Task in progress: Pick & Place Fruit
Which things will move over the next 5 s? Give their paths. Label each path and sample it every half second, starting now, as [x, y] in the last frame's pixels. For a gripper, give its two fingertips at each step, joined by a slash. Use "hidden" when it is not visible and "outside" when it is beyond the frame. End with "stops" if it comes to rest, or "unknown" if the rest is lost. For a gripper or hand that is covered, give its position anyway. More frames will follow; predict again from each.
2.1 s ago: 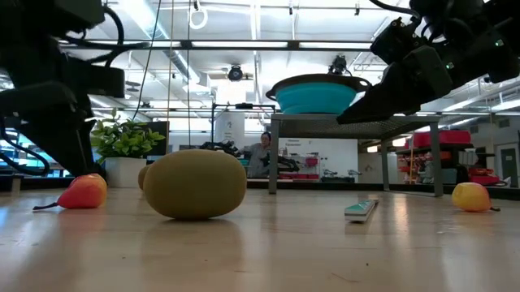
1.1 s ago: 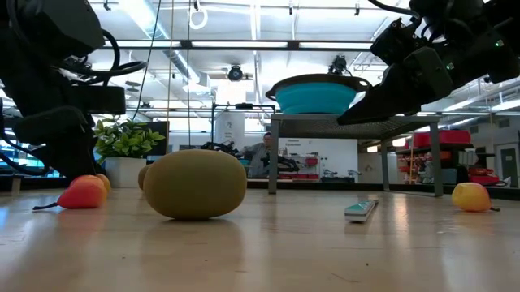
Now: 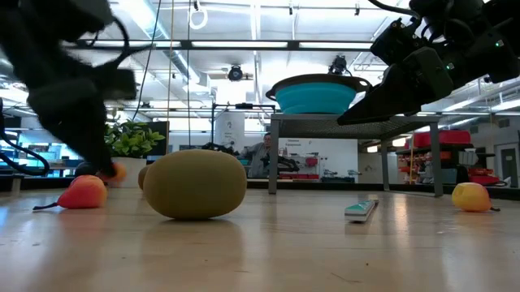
small red-yellow pear: [112, 173] [240, 25] [274, 21] hidden hidden hidden hidden hidden hidden hidden hidden
robot's left gripper: [114, 174]/[114, 174] [244, 28]/[250, 23] [278, 25]/[284, 21] [296, 55]/[303, 52] [286, 58]/[297, 53] [233, 73]/[241, 69] [196, 108]/[200, 102] [174, 146]/[179, 139] [166, 169]/[168, 168] [159, 178]/[163, 179] [157, 179]/[161, 180]

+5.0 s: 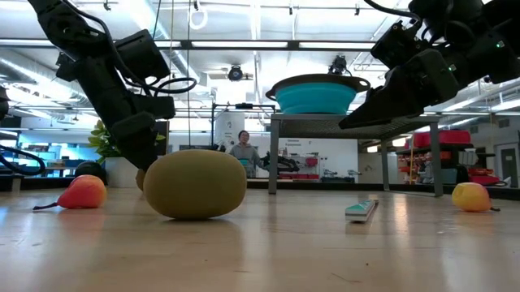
brown kiwi: [151, 179] hidden [251, 22] [268, 18] [293, 39] [297, 54] hidden hidden hidden hidden hidden
robot's left gripper: [157, 179]/[161, 180] [166, 172]/[172, 170] [244, 42]/[253, 35] [265, 24]/[274, 15] [292, 43]/[304, 36] [291, 55]/[306, 47] [271, 44]/[286, 36] [231, 80]/[245, 77] [204, 135]/[222, 132] [187, 159]/[207, 154] [191, 173]/[211, 170]

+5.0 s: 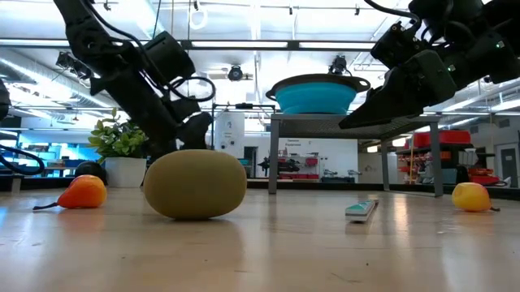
small red fruit: hidden hidden hidden hidden hidden hidden [232, 101] [251, 42] [263, 41] [281, 49] [284, 55]
robot's left gripper: [191, 173]/[211, 170] [186, 187]/[207, 187] [189, 187]/[203, 187] [191, 187]/[201, 187] [193, 188]/[201, 188] [204, 180]/[212, 179] [232, 101]/[241, 99] [250, 40]/[258, 36] [265, 40]/[272, 35] [285, 50]/[292, 46] [283, 58]/[291, 53]

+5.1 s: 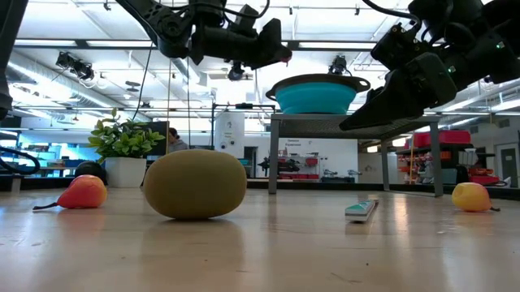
robot's left gripper: [284, 57]/[291, 53] [282, 60]/[289, 55] [280, 67]/[288, 62] [280, 68]/[292, 60] [276, 57]/[287, 50] [253, 86]/[262, 78] [238, 104]/[246, 97] [228, 116]/[237, 110] stops
robot's right gripper: [348, 123]/[341, 127] [348, 123]/[341, 127] [348, 123]/[341, 128] [350, 125]/[342, 129] [351, 128]/[343, 132] [353, 127]/[344, 132] [454, 168]/[412, 180] [487, 178]/[438, 181] [493, 186]/[444, 184] [496, 187]/[445, 182] [488, 195]/[442, 187]

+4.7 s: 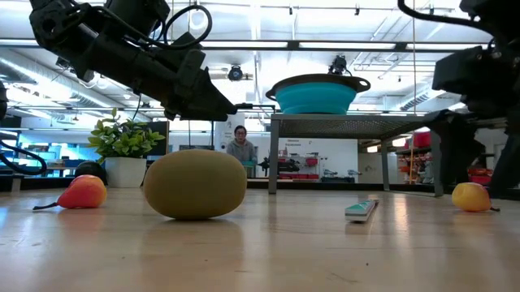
yellow-orange pear: [471, 197] [471, 197] [471, 197] [466, 195] [434, 165] [348, 75] [318, 49] hidden hidden hidden hidden
robot's left gripper: [227, 118]/[236, 111] [227, 119]/[236, 112] [226, 120]/[235, 113] [226, 120]/[235, 113] [226, 120]/[236, 113] [226, 118]/[236, 112] [227, 116]/[237, 109] [227, 116]/[237, 110] [227, 116]/[237, 110] [227, 117]/[236, 111] [238, 108]/[239, 90]
robot's right gripper: [495, 191]/[446, 185] [485, 196]/[442, 189] [488, 211]/[446, 201] [476, 207]/[452, 202] [449, 182]/[428, 179] [329, 74]/[332, 69] [302, 43]/[310, 41] [307, 57]/[316, 54] [303, 53]/[320, 50] [302, 51]/[315, 49] [327, 73]/[319, 82]

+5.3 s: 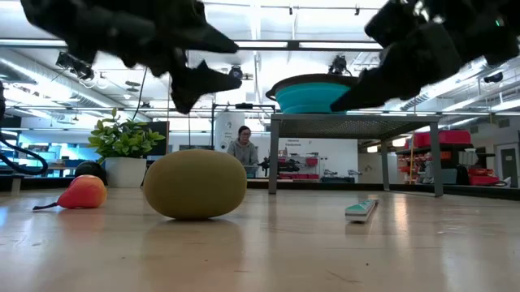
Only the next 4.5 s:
brown kiwi: [195, 184] [195, 184] [195, 184] [195, 184] [195, 184] [195, 184] [195, 184] [192, 183] [205, 175] [242, 153]
robot's left gripper: [241, 83]/[237, 48] [232, 40]/[236, 1] [226, 4]/outside [231, 56]/[243, 12] [209, 73]/[213, 41] [214, 132]/[225, 105] [205, 188]/[227, 183] [205, 206]/[222, 216] [214, 200]/[229, 207] [238, 181]/[257, 186]
robot's right gripper: [341, 101]/[332, 108] [352, 111]/[343, 117] [346, 107]/[339, 111] [357, 101]/[345, 114] [357, 97]/[347, 111] [358, 106]/[347, 115] [337, 105]/[334, 105] [339, 116]/[334, 117] [338, 116]/[335, 118] [340, 119]/[336, 121]

